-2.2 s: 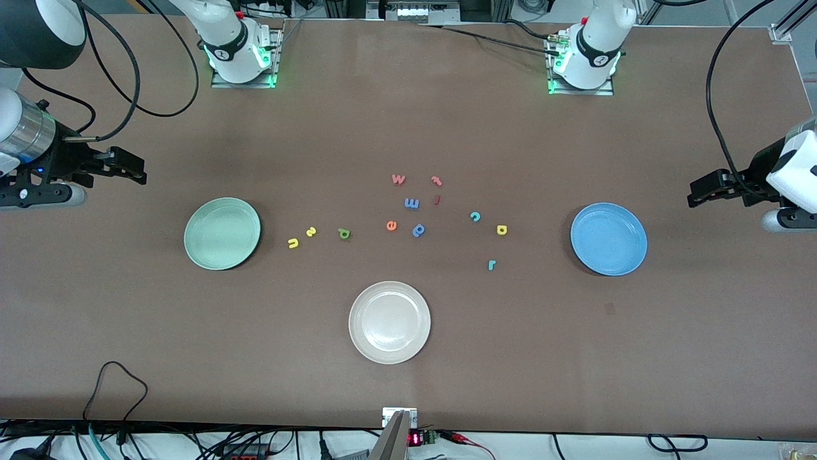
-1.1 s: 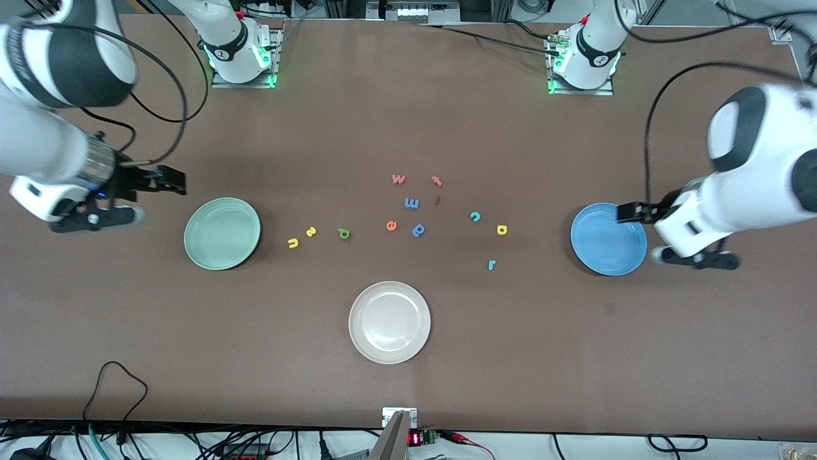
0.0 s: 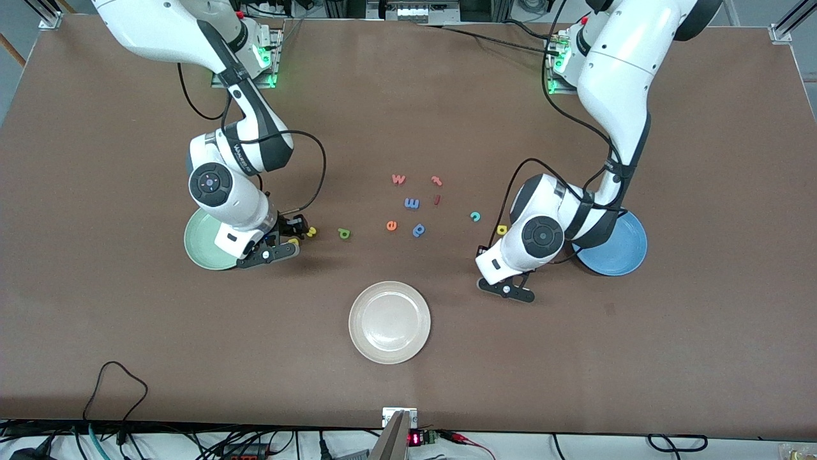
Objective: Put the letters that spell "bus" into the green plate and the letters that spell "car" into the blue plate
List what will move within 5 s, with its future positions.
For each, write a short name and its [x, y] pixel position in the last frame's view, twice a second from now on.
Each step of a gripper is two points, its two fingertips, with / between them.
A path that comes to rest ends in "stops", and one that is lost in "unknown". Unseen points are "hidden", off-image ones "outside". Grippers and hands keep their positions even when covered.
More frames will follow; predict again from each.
yellow letter u: [294, 243] hidden hidden hidden hidden hidden hidden hidden hidden [227, 240] [227, 240]
robot's left gripper: [486, 262]/[507, 268] [484, 265]/[500, 269] [486, 266]/[494, 268] [499, 269]/[503, 269] [599, 252]/[602, 253] [588, 238]/[591, 239] [581, 237]/[604, 240] [524, 224]/[553, 230] [484, 219]/[509, 222] [491, 226]/[516, 228] [493, 228]/[512, 230]
robot's right gripper: [272, 244]/[301, 236] [280, 251]/[302, 245] [279, 257]/[299, 251] [283, 255]/[301, 249] [285, 251]/[302, 245] [285, 250]/[301, 245] [289, 249]/[298, 247] [266, 250]/[276, 247] [219, 241]/[229, 239] [208, 242]/[233, 237] [244, 238]/[268, 231]

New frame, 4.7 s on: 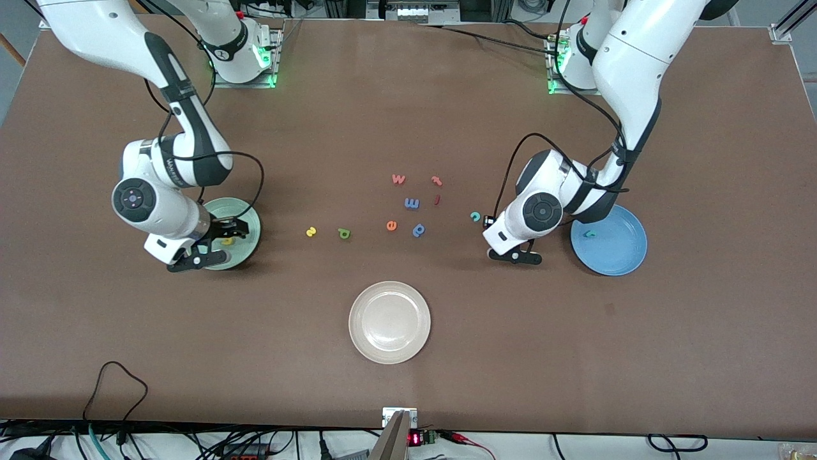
robot's left gripper: [491, 226]/[515, 229] [498, 230]/[508, 231] [531, 230]/[541, 230] [616, 237]/[626, 236] [602, 239]/[621, 238] [534, 228]/[567, 236] [472, 207]/[499, 215] [463, 209]/[487, 216] [465, 211]/[485, 217] [467, 213]/[484, 217] [468, 213]/[479, 216]
robot's right gripper: [210, 243]/[243, 235] [264, 232]/[284, 225] [289, 232]/[307, 225] [298, 232]/[316, 225] [302, 233]/[318, 227] [303, 234]/[319, 228] [305, 234]/[318, 229] [307, 235]/[316, 231] [259, 243]/[269, 241] [215, 233]/[224, 232] [212, 235]/[243, 229]

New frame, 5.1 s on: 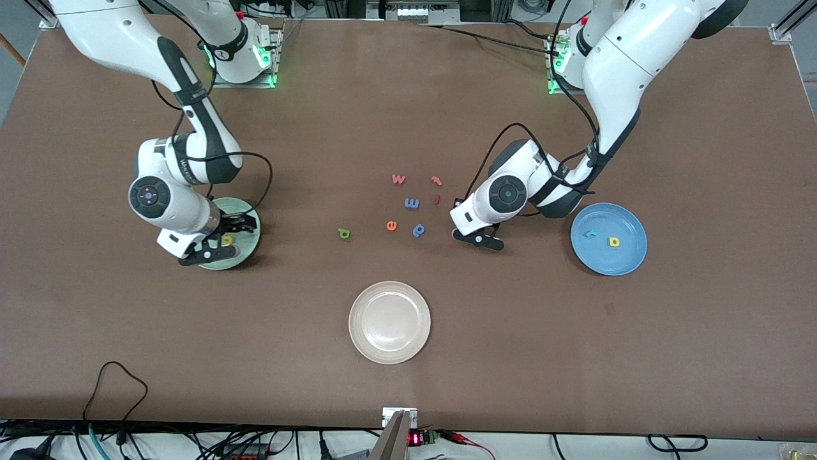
robot's left gripper: [467, 213]/[478, 215] [509, 227]/[520, 228] [592, 239]/[603, 239] [592, 248]/[603, 248] [593, 262]/[622, 262] [618, 268]/[662, 268] [662, 259]/[711, 257] [707, 234]/[757, 231] [704, 228]/[754, 225] [700, 225]/[751, 223] [698, 225]/[748, 223]
robot's right gripper: [218, 237]/[251, 230] [280, 236]/[302, 232] [317, 228]/[335, 225] [331, 229]/[349, 226] [340, 231]/[357, 227] [337, 234]/[355, 230] [334, 241]/[351, 238] stops

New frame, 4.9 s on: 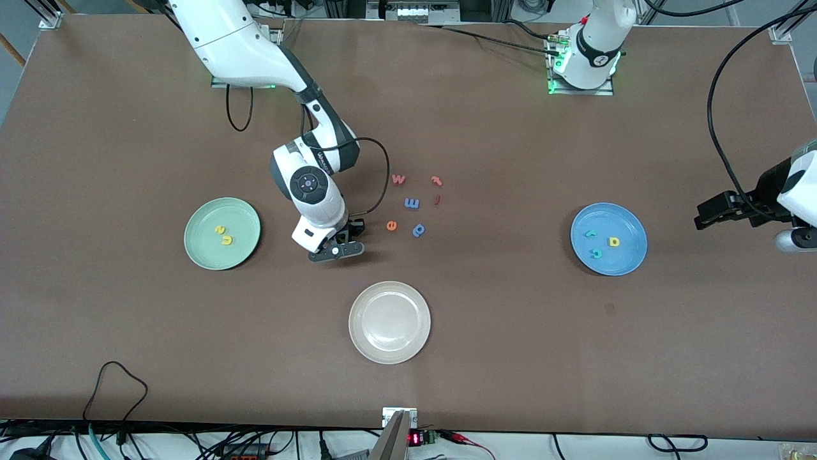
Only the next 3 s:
robot's right gripper: [338, 241]/[349, 239] [285, 253]/[296, 251] [221, 247]/[232, 245] [210, 244]/[237, 237] [140, 222]/[185, 211] [79, 196]/[131, 188] [58, 192]/[111, 186]

